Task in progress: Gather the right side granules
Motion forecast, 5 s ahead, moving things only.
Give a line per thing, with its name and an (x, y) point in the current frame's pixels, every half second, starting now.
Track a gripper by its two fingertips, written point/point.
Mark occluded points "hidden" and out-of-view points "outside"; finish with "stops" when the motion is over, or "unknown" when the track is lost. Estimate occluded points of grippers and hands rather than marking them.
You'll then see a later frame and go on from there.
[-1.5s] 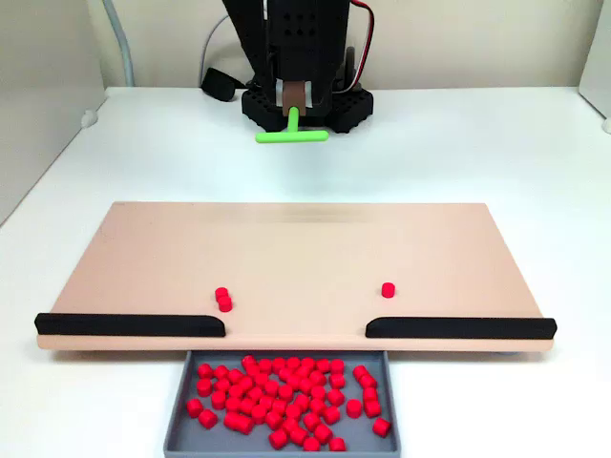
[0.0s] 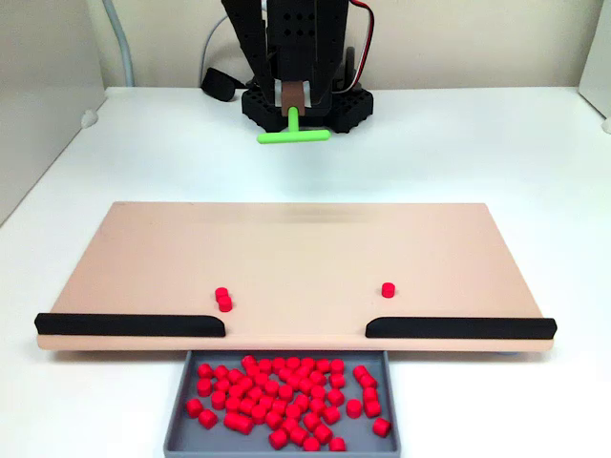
green T-shaped pusher with brown handle: (293, 116) (281, 119) (269, 122) (251, 135) (212, 191) (174, 246) (165, 271) (188, 283) (206, 284) (221, 282) (242, 222)
red cylindrical granule: (221, 295) (221, 295) (221, 295) (221, 295) (221, 295) (221, 295) (221, 295) (240, 297) (268, 299) (297, 301) (308, 302)
red cylindrical granule: (225, 304) (225, 304) (225, 304) (225, 304) (225, 304) (225, 304) (225, 304) (238, 307) (265, 309) (294, 310) (306, 311)
gripper: (276, 100)/(292, 100) (274, 99)/(290, 100) (273, 99)/(289, 99) (223, 110)/(237, 108) (164, 160)/(178, 154) (118, 239)/(125, 231) (107, 275)/(116, 266) (144, 295)/(151, 285) (200, 306)/(204, 296) (211, 306)/(215, 295) (152, 204)/(166, 198)

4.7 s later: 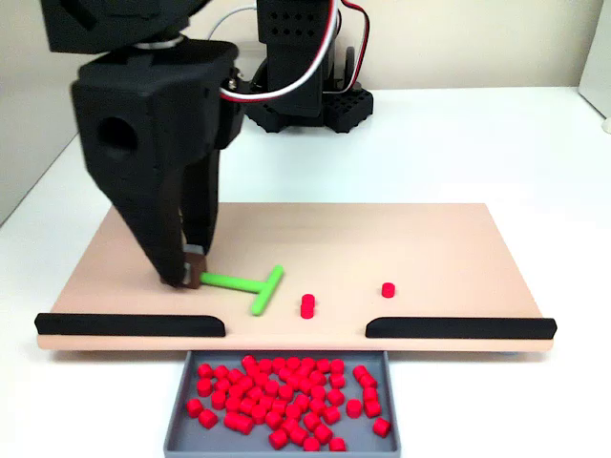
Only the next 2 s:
green T-shaped pusher with brown handle: (227, 281) (251, 183) (282, 107) (303, 111) (294, 121)
gripper: (174, 286)/(183, 275) (168, 144)/(186, 142) (267, 92)/(283, 93) (293, 97)/(309, 97) (285, 105)/(299, 106)

